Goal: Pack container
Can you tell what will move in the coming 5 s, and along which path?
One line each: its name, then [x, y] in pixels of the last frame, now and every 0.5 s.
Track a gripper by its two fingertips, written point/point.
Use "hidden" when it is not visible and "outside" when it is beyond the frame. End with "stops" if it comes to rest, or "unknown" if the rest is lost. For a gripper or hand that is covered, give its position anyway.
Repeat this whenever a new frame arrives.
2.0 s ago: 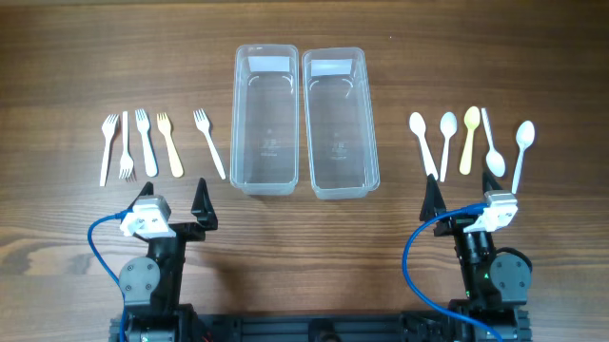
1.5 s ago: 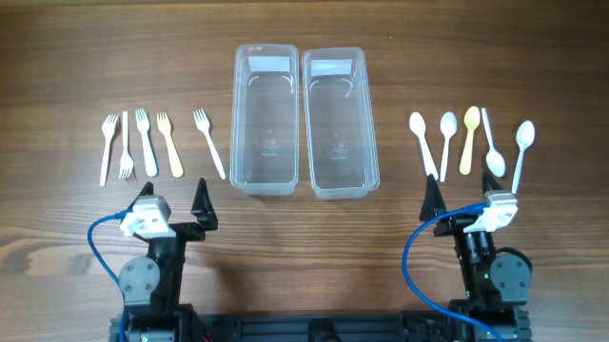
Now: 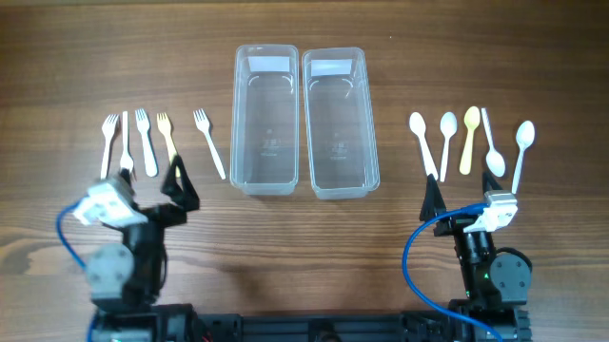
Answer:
white plastic fork: [209, 143] [209, 143] [209, 143] [209, 143] [213, 147] [210, 147] [201, 117] [250, 111] [267, 132] stops
left gripper: [124, 168]/[177, 155] [166, 106]/[192, 120] [193, 85]/[205, 105] [198, 126]/[213, 120] [203, 130]/[216, 123] [202, 124]/[209, 121] [190, 87]/[197, 84] [245, 73]/[249, 79] [264, 72]/[266, 99] [187, 80]/[196, 105] [157, 96]/[170, 112]

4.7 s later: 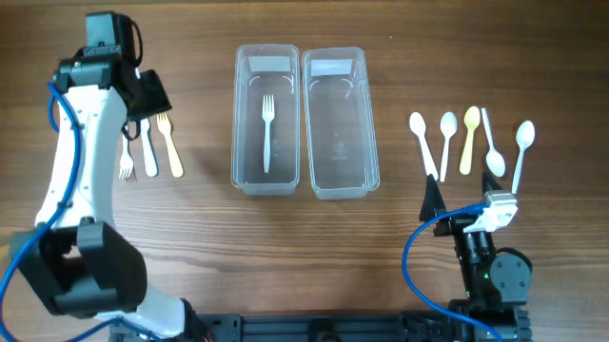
left gripper: [156, 83]/[168, 107] [157, 105]/[171, 115] [159, 128]/[174, 123] [161, 136]/[180, 128] [164, 133]/[176, 128] [164, 123]/[173, 119] [161, 100]/[171, 97] [162, 119]/[180, 113] [166, 135]/[183, 130] [167, 133]/[177, 129] [168, 127]/[178, 123]

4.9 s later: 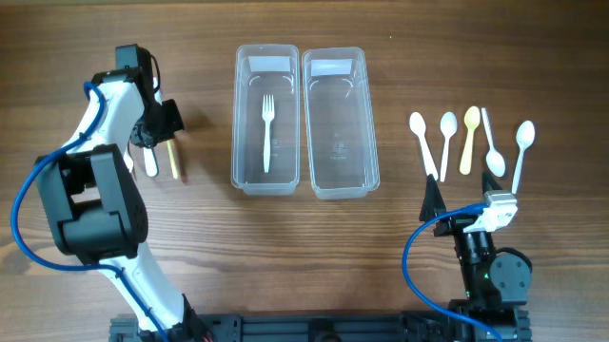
yellow plastic fork: [170, 145] [179, 108] [252, 114] [252, 127] [251, 135] stops
light blue plastic fork: [147, 143] [147, 143] [147, 143] [147, 143] [147, 143] [149, 143] [176, 130] [232, 97] [265, 110] [272, 127] [272, 128]
left gripper: [167, 134]/[176, 130] [175, 99]/[185, 96] [249, 105]/[258, 103] [185, 107]/[197, 103] [143, 117]/[159, 111] [142, 132]/[156, 126] [171, 123]/[179, 120] [228, 95]/[236, 93] [251, 90]/[265, 89] [218, 102]/[235, 100] [163, 115]/[180, 111]

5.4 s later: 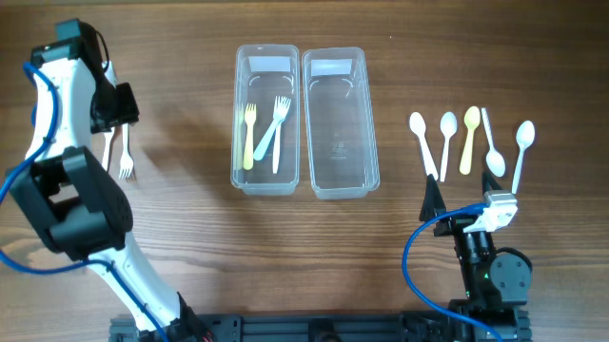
thin white plastic fork: [126, 147] [126, 147] [126, 147] [136, 144] [175, 106] [242, 101] [273, 125] [277, 130] stops
left gripper: [119, 124]/[136, 119] [121, 128]/[140, 123] [121, 144]/[142, 140] [132, 144]/[141, 143] [171, 110]/[179, 108] [238, 102]/[246, 101] [234, 105]/[248, 104] [127, 112]/[143, 108] [97, 133]/[113, 126] [101, 142]/[119, 138] [103, 146]/[120, 143]

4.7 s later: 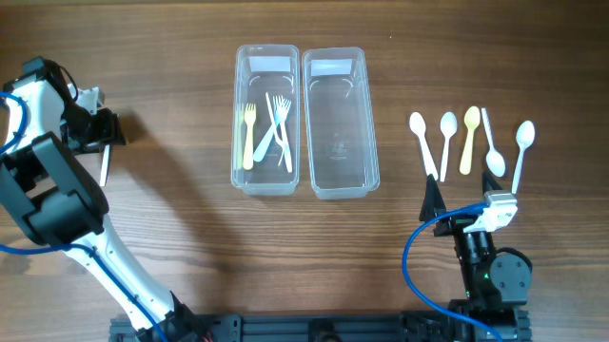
white plastic fork: [108, 148] [108, 148] [108, 148] [133, 113] [207, 74] [264, 94] [274, 105] stops
left gripper: [103, 144]/[122, 142] [104, 146]/[118, 144] [104, 147]/[113, 145] [129, 114]/[137, 111] [203, 75]/[211, 74] [242, 81]/[254, 80] [174, 67]/[190, 74] [93, 51]/[110, 72] stops
right gripper: [431, 174]/[486, 171] [431, 174]/[486, 171] [431, 174]/[486, 171] [431, 174]/[486, 171] [431, 174]/[486, 171] [431, 174]/[486, 171] [431, 174]/[486, 171] [440, 162]/[499, 160] [444, 122]/[491, 122] [434, 94]/[452, 96] [440, 114]/[457, 117]

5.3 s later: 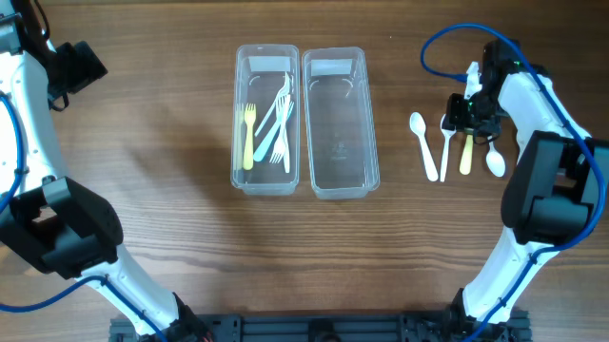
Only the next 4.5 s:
thin white plastic spoon: [446, 144] [446, 144] [450, 145] [440, 66] [342, 90] [317, 127] [317, 127] [317, 127] [317, 130] [319, 133]
white plastic spoon: [423, 145] [423, 145] [423, 145] [423, 145] [423, 145] [423, 145] [422, 146] [423, 127] [400, 91] [355, 128]
right gripper: [444, 126]/[461, 130] [442, 138]/[457, 140] [447, 141]/[454, 142] [436, 66]/[443, 67] [338, 87]/[345, 86] [419, 90]/[436, 91] [412, 148]/[426, 147] [417, 121]/[426, 121] [419, 70]/[430, 69] [414, 65]/[430, 65]

